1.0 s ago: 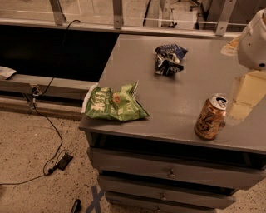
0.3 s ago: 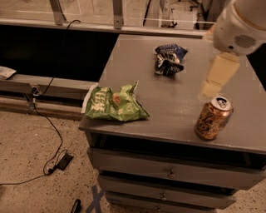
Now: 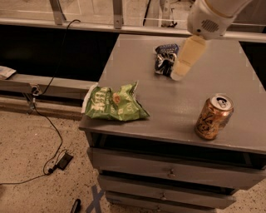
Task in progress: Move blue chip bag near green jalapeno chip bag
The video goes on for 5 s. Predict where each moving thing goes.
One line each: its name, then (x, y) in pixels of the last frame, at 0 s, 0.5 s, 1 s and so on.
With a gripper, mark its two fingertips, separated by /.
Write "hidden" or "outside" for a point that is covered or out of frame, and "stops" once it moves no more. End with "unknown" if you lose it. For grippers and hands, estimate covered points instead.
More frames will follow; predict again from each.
blue chip bag: (170, 59) (170, 59) (170, 59) (169, 60) (165, 62) (155, 60) (143, 56) (133, 53) (125, 56) (126, 63) (127, 71)
robot gripper: (176, 78)/(192, 28) (157, 65)/(180, 29) (148, 64)/(175, 35) (148, 69)/(167, 47) (150, 68)/(159, 57) (146, 60)/(147, 57) (139, 53)/(139, 50) (134, 49)/(131, 45) (130, 51)/(125, 45) (133, 56)/(122, 34) (136, 62)/(119, 23)

